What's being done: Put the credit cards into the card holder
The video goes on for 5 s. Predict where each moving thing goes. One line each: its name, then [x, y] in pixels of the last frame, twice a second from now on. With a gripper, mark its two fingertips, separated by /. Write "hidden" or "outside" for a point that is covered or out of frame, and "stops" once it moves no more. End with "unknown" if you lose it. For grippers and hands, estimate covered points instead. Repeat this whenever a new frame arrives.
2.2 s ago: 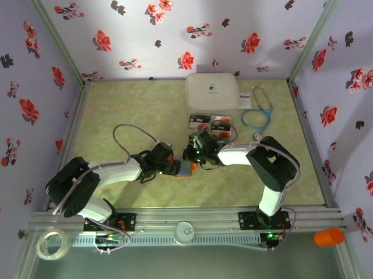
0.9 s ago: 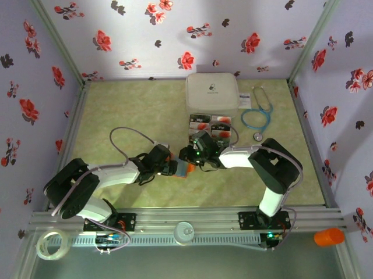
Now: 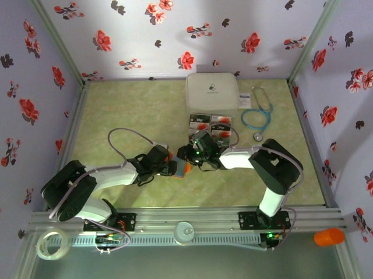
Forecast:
orange card holder: [177, 165] [176, 165] [178, 165] [184, 163] [184, 163] [184, 163] [184, 163] [184, 163] [183, 163] [180, 163] [179, 163]
robot's left gripper: [158, 163]/[173, 165] [156, 162]/[173, 165] [155, 161]/[174, 163] [156, 158]/[176, 161] [161, 153]/[180, 156] [162, 154]/[181, 157] [164, 145]/[183, 148] [180, 142]/[197, 140] [183, 150]/[197, 146] [173, 156]/[188, 152] [171, 159]/[186, 156]
robot's right gripper: [178, 155]/[183, 157] [188, 159]/[195, 161] [194, 166]/[194, 166] [200, 162]/[201, 162] [197, 155]/[200, 155] [193, 156]/[193, 156] [192, 156]/[193, 156] [194, 157]/[194, 157] [197, 159]/[197, 159] stops

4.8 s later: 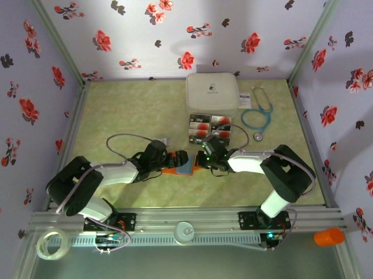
robot's left gripper: [171, 160]/[186, 156] [171, 160]/[187, 157] [170, 160]/[187, 160] [169, 160]/[186, 160] [169, 160]/[186, 160] [169, 160]/[187, 160] [170, 160]/[188, 161] [170, 160]/[188, 161] [169, 160]/[186, 161] [168, 159]/[183, 161] [170, 159]/[179, 160]
robot's right gripper: [198, 161]/[198, 161] [198, 160]/[198, 161] [198, 160]/[198, 161] [197, 157]/[206, 159] [199, 166]/[200, 166] [203, 159]/[203, 159] [201, 154]/[203, 155] [194, 154]/[194, 154] [191, 155]/[191, 155] [188, 154]/[188, 155] [186, 153]/[190, 155]

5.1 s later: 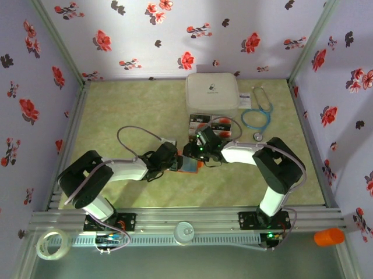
robot's left gripper: [171, 159]/[180, 160] [171, 159]/[180, 160] [169, 160]/[183, 162] [159, 154]/[177, 154] [139, 152]/[157, 147] [137, 157]/[155, 152] [139, 160]/[157, 155] [143, 159]/[161, 154] [147, 161]/[166, 158] stops
robot's right gripper: [185, 152]/[191, 154] [185, 153]/[193, 155] [182, 152]/[188, 154] [178, 151]/[185, 154] [164, 152]/[172, 155] [163, 155]/[171, 158] [171, 155]/[177, 158] [174, 158]/[174, 158] [174, 158]/[175, 158] [184, 137]/[192, 138] [197, 139]/[205, 135]

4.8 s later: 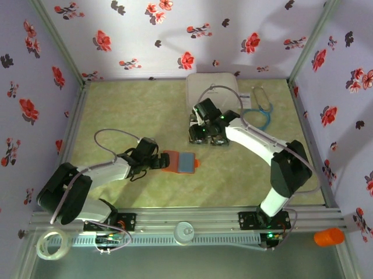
black VIP credit card: [197, 140] [197, 140] [197, 140] [197, 140] [197, 140] [197, 140] [194, 141] [192, 145] [191, 149] [188, 152] [184, 153]
robot's right gripper: [194, 135]/[202, 132] [197, 139]/[204, 135] [197, 140]/[202, 135] [198, 140]/[202, 136] [199, 139]/[202, 136] [199, 140]/[202, 136] [199, 138]/[199, 138] [195, 132]/[195, 132] [191, 147]/[191, 147] [191, 153]/[192, 153] [187, 154]/[187, 154]

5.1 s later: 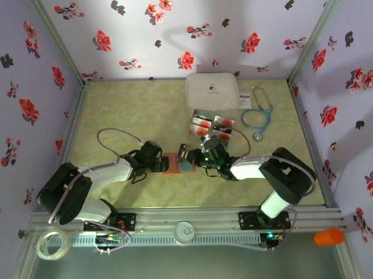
black VIP credit card: [184, 153] [183, 156] [182, 159] [180, 161] [179, 163] [178, 163] [178, 163] [179, 163] [177, 163] [176, 163] [174, 163]
robot's right gripper: [187, 155]/[187, 155] [185, 158]/[185, 158] [186, 161]/[187, 161] [185, 162]/[185, 162] [184, 164]/[185, 164] [183, 165]/[183, 165] [180, 163]/[184, 164] [181, 162]/[187, 163] [180, 163]/[183, 163] stops

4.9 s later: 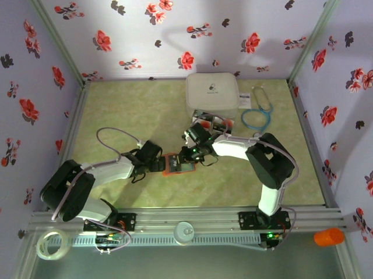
black VIP credit card: [175, 163] [171, 164] [170, 164] [170, 164] [169, 164] [168, 164] stops
robot's left gripper: [140, 163]/[160, 163] [140, 163]/[160, 162] [140, 163]/[160, 161] [139, 161]/[159, 160] [139, 161]/[159, 159] [135, 160]/[155, 157] [137, 159]/[156, 155] stops
robot's right gripper: [180, 162]/[182, 162] [175, 165]/[177, 164] [172, 164]/[177, 164] [175, 161]/[177, 161] [175, 163]/[176, 163] [174, 163]/[175, 163] [174, 163]/[174, 163] stops

